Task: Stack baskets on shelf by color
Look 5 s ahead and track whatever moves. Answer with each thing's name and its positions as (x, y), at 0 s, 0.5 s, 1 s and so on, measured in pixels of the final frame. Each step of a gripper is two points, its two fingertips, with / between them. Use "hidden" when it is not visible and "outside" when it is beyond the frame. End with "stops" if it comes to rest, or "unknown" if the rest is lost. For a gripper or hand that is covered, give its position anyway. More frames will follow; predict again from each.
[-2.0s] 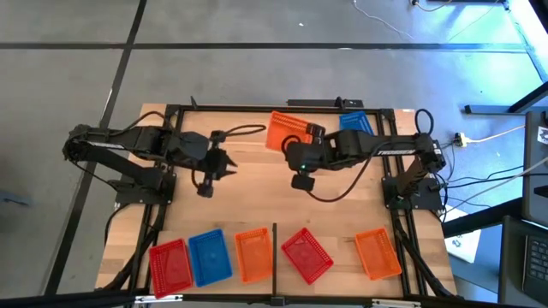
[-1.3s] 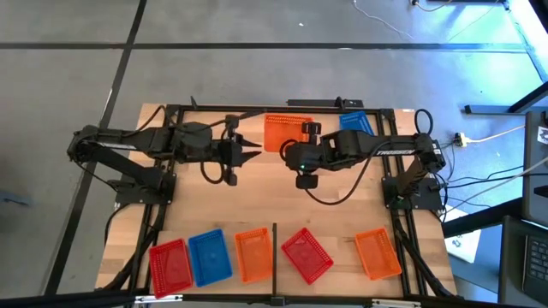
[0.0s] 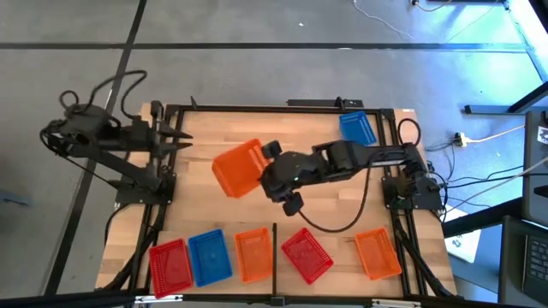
orange plastic basket: (241, 168) (252, 210) (249, 230) (249, 242) (252, 247) (253, 248) (252, 250) stops
robot's left gripper: (195, 138)/(195, 143) (187, 134)/(187, 140) (187, 134)/(187, 140) (187, 134)/(187, 140) (187, 134)/(187, 140) (187, 134)/(187, 140) (187, 134)/(187, 140) (187, 134)/(187, 140) (199, 152)/(198, 157) (218, 208)/(215, 212) (236, 233)/(233, 237)
robot's right gripper: (258, 181)/(258, 181) (265, 208)/(265, 208) (259, 220)/(259, 220) (261, 233)/(261, 233) (267, 238)/(266, 238) (266, 236)/(265, 236) (267, 237)/(263, 237) (260, 236)/(255, 236) (258, 220)/(253, 216) (291, 186)/(289, 179) (298, 167)/(297, 161)

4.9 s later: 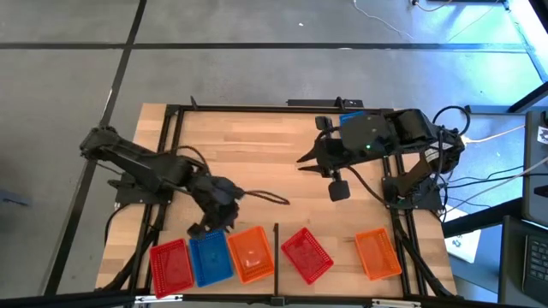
robot's left gripper: (233, 229)/(230, 232) (244, 236)/(240, 238) (244, 232)/(241, 235) (238, 177)/(237, 181) (220, 168)/(219, 173) (215, 170)/(214, 175) stops
robot's right gripper: (298, 169)/(297, 162) (299, 168)/(297, 162) (299, 168)/(298, 161) (324, 151)/(324, 145) (329, 198)/(329, 194) (310, 219)/(313, 216) (312, 234)/(315, 232) (310, 241)/(313, 239) stops

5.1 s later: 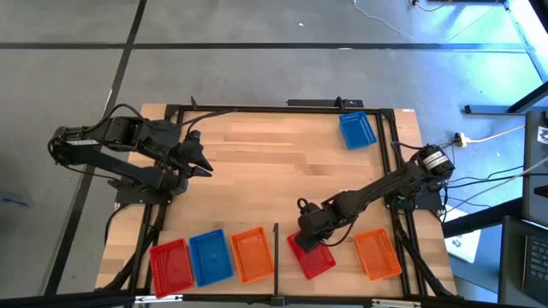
red plastic basket: (311, 252) (311, 252) (311, 252) (310, 220) (310, 188) (306, 159) (293, 140) (282, 125) (279, 119) stops
robot's left gripper: (213, 171)/(212, 175) (213, 171)/(212, 175) (213, 171)/(212, 175) (213, 171)/(212, 175) (219, 164)/(219, 168) (241, 153)/(242, 157) (265, 137)/(266, 142) (265, 127)/(267, 132) (261, 117)/(263, 121) (262, 113)/(264, 117) (264, 113)/(264, 113)
robot's right gripper: (310, 241)/(313, 239) (318, 235)/(322, 233) (318, 239)/(322, 237) (318, 227)/(318, 227) (317, 183)/(317, 183) (298, 137)/(298, 137) (290, 121)/(290, 121) (287, 109)/(287, 109) (283, 105)/(283, 105) stops

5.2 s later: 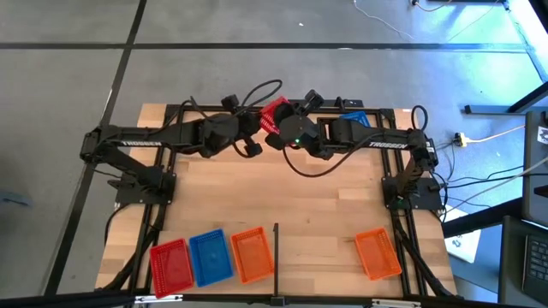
red plastic basket: (278, 118) (267, 130) (227, 156) (185, 207) (180, 230) (174, 249) (170, 261) (170, 265) stops
robot's left gripper: (263, 114)/(263, 114) (252, 115)/(252, 115) (213, 140)/(213, 141) (172, 191)/(172, 191) (160, 210)/(160, 210) (162, 234)/(162, 234) (152, 243)/(152, 243) (156, 244)/(156, 244) (155, 244)/(156, 247) (162, 244)/(162, 247) (192, 210)/(192, 213)
robot's right gripper: (278, 108)/(281, 105) (272, 117)/(278, 109) (277, 128)/(283, 119) (277, 130)/(284, 121) (277, 130)/(284, 121) (277, 130)/(284, 121) (277, 129)/(284, 121) (277, 129)/(284, 121) (277, 129)/(284, 121) (277, 129)/(284, 121) (324, 124)/(331, 120)

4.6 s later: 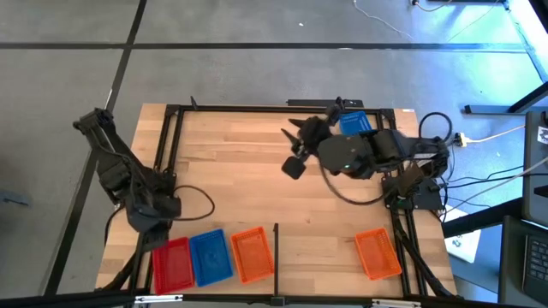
blue plastic basket: (357, 130) (357, 130) (357, 130) (357, 130) (356, 130) (349, 128) (321, 126) (299, 133) (296, 140) stops
robot's left gripper: (167, 239)/(167, 242) (197, 197)/(197, 201) (207, 162)/(207, 166) (209, 145)/(211, 149) (211, 144)/(212, 148) (211, 144)/(212, 148) (211, 143)/(212, 147) (231, 150)/(232, 155) (253, 141)/(254, 146) (254, 143)/(255, 145) (263, 146)/(263, 151)
robot's right gripper: (282, 129)/(288, 121) (325, 118)/(332, 115) (344, 121)/(352, 120) (338, 129)/(344, 128) (342, 139)/(349, 138) (342, 138)/(342, 138) (325, 141)/(325, 141) (306, 148)/(306, 148) (305, 159)/(305, 159) stops

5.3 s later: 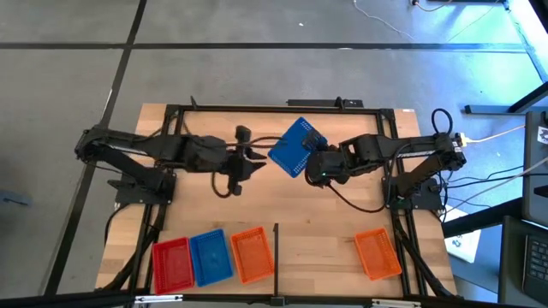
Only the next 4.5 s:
blue plastic basket: (297, 147) (298, 146) (299, 143) (298, 141) (297, 142) (296, 144) (291, 145) (279, 140) (246, 153) (235, 188)
robot's left gripper: (268, 157)/(267, 161) (278, 158)/(277, 162) (280, 160)/(278, 163) (279, 159)/(278, 163) (281, 154)/(280, 158) (279, 154)/(279, 155) (277, 160)/(277, 160) (269, 159)/(269, 159) (240, 173)/(240, 173) (219, 220)/(219, 220)
robot's right gripper: (313, 153)/(313, 153) (313, 152)/(313, 152) (313, 151)/(313, 151) (313, 148)/(313, 148) (312, 150)/(312, 150) (312, 149)/(311, 149) (307, 149)/(305, 146) (302, 152)/(298, 147) (310, 145)/(309, 138) (319, 128)/(322, 118)

